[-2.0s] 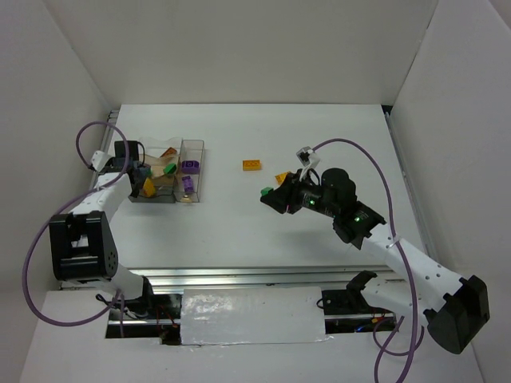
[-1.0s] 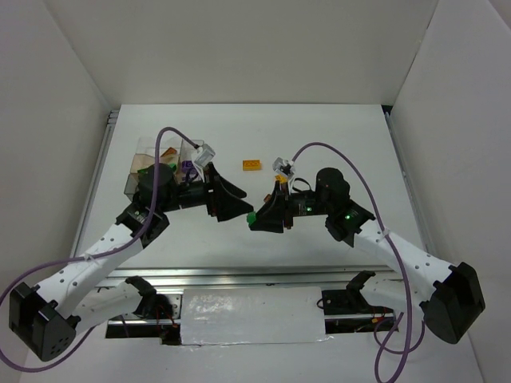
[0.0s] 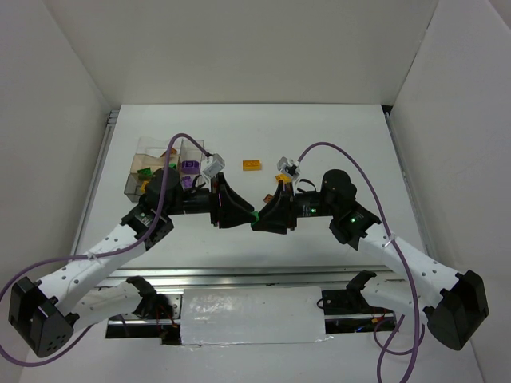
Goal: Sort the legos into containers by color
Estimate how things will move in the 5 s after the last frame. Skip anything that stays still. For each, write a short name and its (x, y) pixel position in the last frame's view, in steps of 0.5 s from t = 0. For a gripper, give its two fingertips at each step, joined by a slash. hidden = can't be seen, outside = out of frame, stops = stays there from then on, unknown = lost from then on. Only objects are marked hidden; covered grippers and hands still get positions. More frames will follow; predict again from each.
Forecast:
small green lego brick: (255, 218) (255, 218) (245, 186) hidden hidden (160, 173) (160, 173) hidden hidden hidden (160, 173)
robot's left gripper: (254, 209)/(256, 218) (254, 210)/(255, 218) (249, 196)/(252, 202) (163, 142)/(172, 136) (136, 160)/(142, 153) (136, 171)/(148, 156) (160, 135)/(181, 117) (208, 171)/(233, 166) (243, 145)/(266, 144) (234, 172)/(256, 173) (238, 168)/(261, 166)
robot's right gripper: (252, 227)/(253, 219) (251, 228)/(252, 218) (250, 230)/(253, 212) (257, 237)/(264, 219) (265, 244)/(271, 225) (263, 246)/(270, 228) (266, 208)/(288, 207) (282, 181)/(307, 192) (306, 184)/(328, 199) (300, 193)/(323, 203) (297, 198)/(321, 208)

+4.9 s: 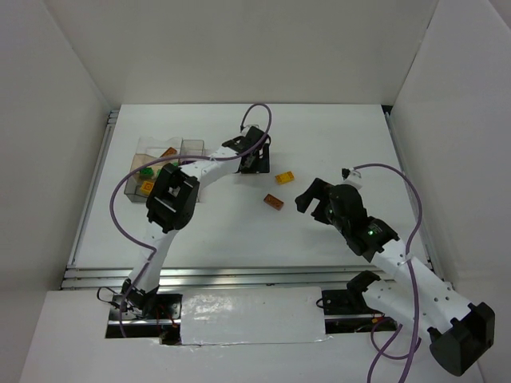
yellow lego brick: hidden (252, 166) hidden (192, 128) hidden hidden hidden (164, 189) hidden (164, 189) (164, 189)
robot's left gripper: (239, 170)/(262, 170) (241, 162)/(262, 160) (242, 167)/(259, 165) (194, 135)/(217, 132) (152, 180)/(172, 175) (153, 177)/(172, 171) (147, 185)/(170, 174) (148, 174)/(171, 161) (229, 152)/(253, 156) (271, 165)/(288, 178) (281, 174)/(294, 186)
robot's right gripper: (298, 199)/(321, 208) (297, 198)/(320, 206) (296, 198)/(320, 206) (295, 200)/(317, 207) (288, 204)/(311, 209) (287, 205)/(310, 209) (287, 205)/(310, 209) (287, 203)/(311, 210) (306, 185)/(328, 200) (311, 193)/(334, 204) (306, 200)/(330, 207)

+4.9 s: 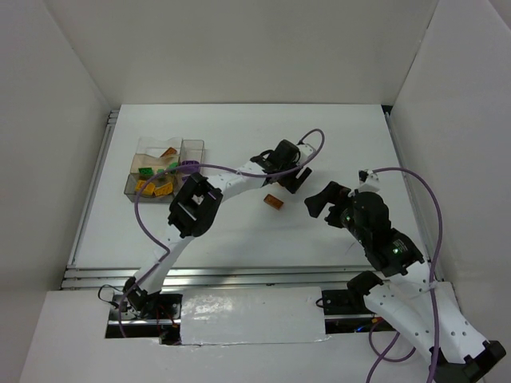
robot's left gripper: (282, 174)/(296, 187) (271, 173)/(279, 178) (176, 139)/(185, 133) (145, 185)/(152, 177) (147, 188)/(157, 175) (145, 189)/(162, 169) (221, 174)/(247, 173) (264, 193)/(286, 204) (261, 190)/(282, 202) (265, 196)/(279, 205) (217, 154)/(236, 155)
robot's right gripper: (307, 199)/(330, 207) (303, 200)/(327, 207) (299, 204)/(322, 210) (294, 205)/(316, 209) (293, 205)/(316, 210) (291, 207)/(313, 212) (312, 192)/(336, 202) (323, 196)/(348, 206) (319, 199)/(344, 207) (318, 200)/(343, 208) (315, 200)/(340, 206)

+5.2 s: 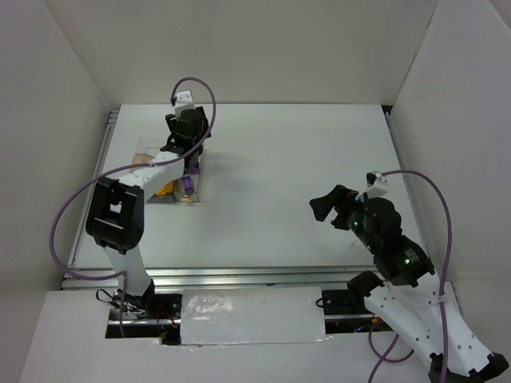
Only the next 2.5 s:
robot's left gripper: (182, 129)/(201, 124) (151, 136)/(169, 134) (148, 148)/(166, 146) (134, 127)/(158, 122) (97, 105)/(127, 89) (93, 195)/(124, 181)
robot's right gripper: (312, 200)/(336, 206) (305, 203)/(329, 207) (304, 203)/(327, 207) (303, 203)/(327, 207) (325, 181)/(352, 187) (372, 192)/(400, 197)

